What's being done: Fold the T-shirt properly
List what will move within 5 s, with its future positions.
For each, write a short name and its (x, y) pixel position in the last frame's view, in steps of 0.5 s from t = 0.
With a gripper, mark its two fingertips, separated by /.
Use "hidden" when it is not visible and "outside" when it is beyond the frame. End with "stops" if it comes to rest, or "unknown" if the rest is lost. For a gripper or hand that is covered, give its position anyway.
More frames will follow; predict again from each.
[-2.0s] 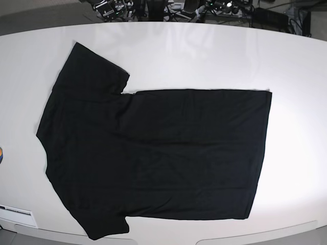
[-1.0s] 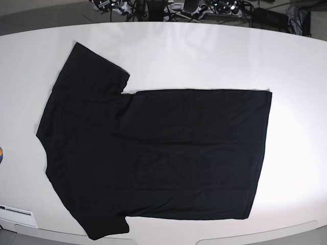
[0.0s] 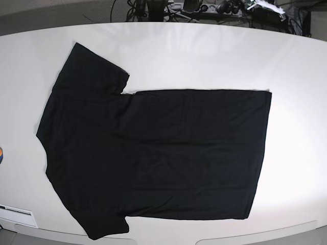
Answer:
black T-shirt: (143, 148) (143, 148) (143, 148) (143, 148) (143, 148) (143, 148) (143, 148) (142, 142) (140, 122) (139, 111) (139, 114)
robot's left gripper: (240, 0)/outside (246, 40)/(246, 40) (247, 69)/(247, 69) (242, 90)/(242, 71) (263, 87)/(266, 69) (257, 78)/(257, 78) (258, 80)/(258, 79) (252, 78)/(252, 77) (256, 58)/(257, 57) (259, 33)/(259, 33) (254, 35)/(254, 34)
robot's right gripper: outside (90, 19)/(89, 20) (105, 56)/(104, 56) (103, 54)/(102, 54) (103, 53)/(102, 54) (106, 51)/(98, 58) (99, 60)/(85, 72) (86, 61)/(84, 62) (76, 30)/(75, 31) (75, 13)/(74, 14) (67, 16)/(65, 17)

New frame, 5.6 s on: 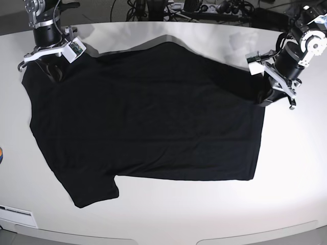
black T-shirt: (139, 117) (139, 122) (139, 124) (139, 126) (139, 126) (140, 121) (142, 98) (142, 92) (143, 86) (142, 85) (141, 83)
robot's left gripper: (256, 99)/(256, 99) (259, 101)/(259, 100) (262, 113)/(261, 112) (287, 137)/(274, 131) (250, 115)/(249, 115) (246, 87)/(246, 87) (248, 59)/(248, 58) (250, 46)/(250, 46) (249, 35)/(249, 35) (257, 51)/(257, 50) (258, 58)/(258, 57)
robot's right gripper: (59, 80)/(58, 81) (59, 93)/(58, 94) (56, 104)/(55, 105) (50, 120)/(41, 124) (64, 104)/(64, 104) (66, 76)/(65, 77) (64, 46)/(63, 47) (62, 42)/(61, 43) (61, 38)/(60, 38) (62, 36)/(61, 37) (62, 35)/(62, 35)

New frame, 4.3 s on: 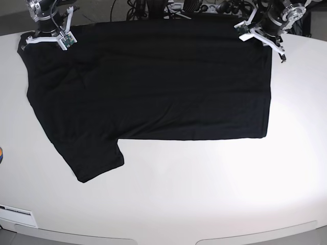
robot's left gripper: (251, 41)/(251, 41) (258, 55)/(258, 55) (259, 75)/(259, 75) (294, 125)/(294, 125) (290, 126)/(281, 129) (253, 133)/(245, 135) (246, 132)/(245, 132) stops
robot's right gripper: (62, 37)/(61, 37) (61, 36)/(60, 36) (63, 44)/(56, 49) (56, 62)/(42, 70) (57, 63)/(43, 71) (57, 63)/(43, 71) (58, 83)/(43, 90) (60, 144)/(43, 148) (57, 158)/(47, 154) (79, 163)/(69, 159) (82, 166)/(81, 166)

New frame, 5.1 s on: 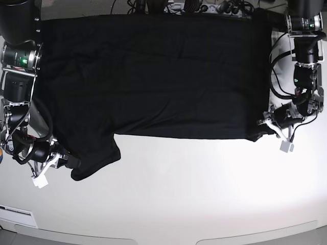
black T-shirt: (142, 81) (145, 76) (146, 64) (146, 59) (146, 58) (146, 56) (145, 55) stops
robot's left gripper: (245, 132)/(245, 132) (236, 125)/(235, 125) (247, 117)/(246, 116) (248, 98)/(248, 98) (256, 99)/(256, 98) (252, 86)/(252, 86) (256, 80)/(256, 79) (255, 74)/(250, 62) (255, 74)/(250, 62) (253, 86)/(247, 74) (262, 116)/(252, 107)
robot's right gripper: (80, 167)/(79, 167) (73, 126)/(72, 127) (52, 111)/(51, 112) (54, 97)/(53, 98) (52, 89)/(50, 91) (54, 86)/(53, 87) (51, 85)/(50, 86) (59, 83)/(48, 95) (65, 91)/(51, 101) (74, 90)/(73, 91) (78, 70)/(77, 70)

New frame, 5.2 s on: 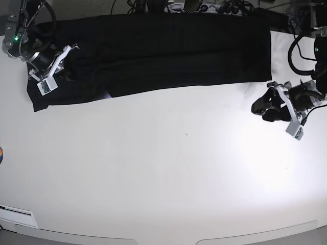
black T-shirt: (144, 54) (145, 66) (131, 82) (110, 99) (110, 99) (110, 99) (110, 99) (116, 101) (131, 104) (138, 105) (138, 105)
robot's left gripper: (261, 119)/(250, 111) (271, 123)/(261, 117) (271, 123)/(261, 116) (272, 121)/(261, 115) (265, 109)/(253, 106) (239, 97)/(228, 98) (208, 109)/(195, 109) (202, 111)/(200, 111) (232, 116)/(230, 116) (229, 115)/(227, 114) (226, 115)/(225, 114)
robot's right gripper: (75, 74)/(74, 74) (90, 92)/(90, 92) (75, 123)/(74, 123) (42, 119)/(41, 119) (60, 143)/(51, 143) (15, 153)/(6, 153) outside outside (49, 132)/(49, 133) (55, 123)/(55, 123) (52, 116)/(52, 116)

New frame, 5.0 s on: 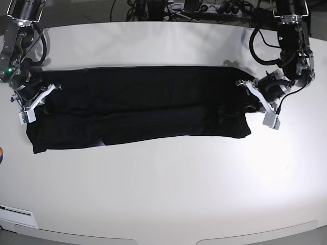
black T-shirt: (138, 105) (131, 106) (118, 106) (112, 107) (109, 107) (106, 107) (106, 106) (107, 106) (109, 109) (114, 117) (118, 119)
robot's left gripper: (226, 115)/(225, 114) (210, 125)/(209, 123) (166, 122)/(164, 120) (148, 125)/(147, 124) (145, 124)/(143, 123) (138, 128)/(129, 121) (133, 124)/(132, 124) (152, 115)/(152, 115) (159, 118)/(158, 118) (162, 131)/(162, 131) (179, 134)/(178, 133)
robot's right gripper: (52, 116)/(52, 116) (52, 113)/(52, 114) (56, 110)/(55, 110) (56, 109)/(55, 109) (56, 109)/(55, 109) (59, 108)/(56, 108) (62, 107)/(56, 108) (65, 108)/(60, 109) (66, 120)/(60, 122) (62, 124)/(54, 126) (37, 126)/(23, 122)

